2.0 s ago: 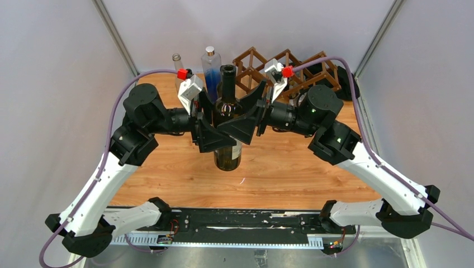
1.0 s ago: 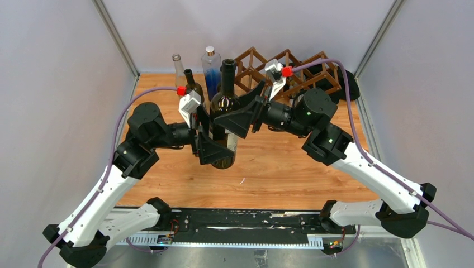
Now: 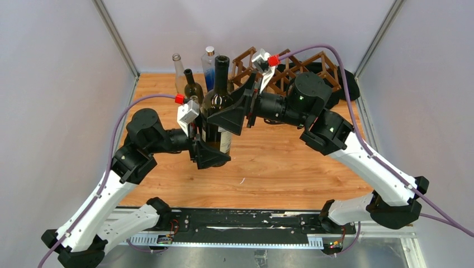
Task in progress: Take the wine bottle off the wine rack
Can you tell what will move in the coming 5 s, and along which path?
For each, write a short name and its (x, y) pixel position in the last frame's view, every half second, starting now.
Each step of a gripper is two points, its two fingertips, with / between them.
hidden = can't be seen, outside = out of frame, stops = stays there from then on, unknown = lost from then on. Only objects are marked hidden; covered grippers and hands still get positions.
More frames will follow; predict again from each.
dark wine bottle with white label: (218, 118) (221, 122) (223, 125) (231, 126) (238, 126) (226, 117) (222, 114) stops
robot's left gripper: (228, 138)/(231, 157) (227, 141)/(230, 159) (228, 145)/(230, 163) (214, 127)/(223, 149) (173, 98)/(193, 112) (160, 93)/(183, 105) (163, 94)/(185, 109) (163, 95)/(185, 109) (162, 97)/(184, 111) (163, 100)/(184, 115) (165, 99)/(186, 114)
robot's right gripper: (209, 116)/(218, 100) (209, 108)/(219, 91) (214, 90)/(217, 86) (223, 92)/(228, 87) (225, 102)/(230, 98) (215, 95)/(220, 92) (209, 89)/(214, 86) (207, 97)/(223, 84) (253, 77)/(274, 72) (294, 103)/(311, 108) (291, 115)/(303, 120)

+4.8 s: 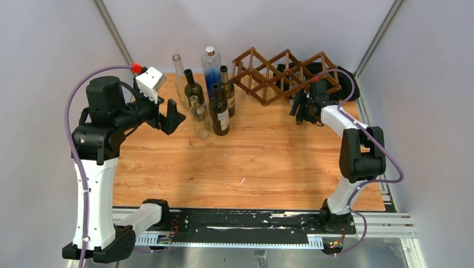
clear square bottle with black cap: (298, 98) (298, 98) (297, 99) (300, 108) (293, 121) (272, 140) (252, 151) (240, 160) (237, 159) (238, 144) (236, 141)
robot's left gripper: (165, 100)/(186, 115) (166, 98)/(187, 113) (165, 102)/(186, 116) (167, 105)/(187, 120) (176, 109)/(193, 127) (204, 133)/(205, 160) (223, 146)/(217, 171) (227, 138)/(224, 162) (226, 146)/(223, 164) (227, 142)/(231, 161) (228, 145)/(233, 164)
robot's right gripper: (291, 113)/(305, 118) (291, 112)/(298, 115) (292, 115)/(297, 118) (295, 126)/(300, 129) (293, 140)/(298, 143) (275, 169)/(280, 170) (262, 179)/(268, 179) (252, 179)/(257, 177) (247, 179)/(254, 175) (255, 147)/(270, 136) (245, 124)/(250, 121)

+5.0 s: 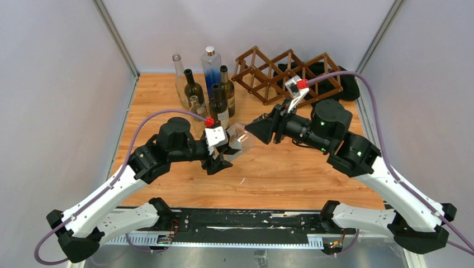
clear square bottle with black cap: (236, 141) (230, 149) (228, 155) (229, 157) (232, 153) (233, 148) (249, 132) (248, 114) (245, 111) stops
robot's left gripper: (228, 145)/(233, 164) (227, 137)/(235, 161) (231, 141)/(239, 163) (235, 146)/(239, 161) (237, 143)/(240, 157) (235, 139)/(239, 154) (203, 118)/(217, 135) (160, 104)/(181, 112) (159, 112)/(180, 118) (161, 120)/(181, 124) (162, 119)/(182, 123)
robot's right gripper: (246, 125)/(252, 121) (238, 126)/(243, 122) (232, 132)/(238, 128) (225, 134)/(235, 125) (225, 123)/(232, 117) (222, 121)/(227, 117) (238, 107)/(244, 103) (241, 89)/(247, 87) (238, 87)/(244, 84) (236, 91)/(254, 82) (259, 90)/(281, 82)

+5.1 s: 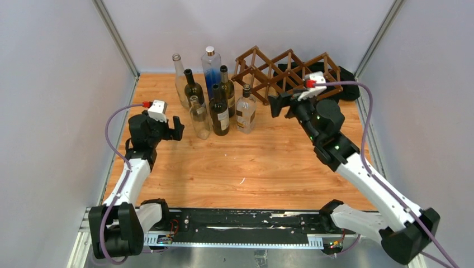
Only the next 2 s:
robot's left gripper: (164, 121)/(184, 125) (168, 128)/(187, 132) (171, 134)/(190, 138) (166, 126)/(186, 129) (166, 127)/(186, 129)
robot's right gripper: (270, 95)/(293, 90) (325, 130)/(348, 138) (331, 140)/(350, 149) (316, 141)/(337, 144) (316, 134)/(338, 137)

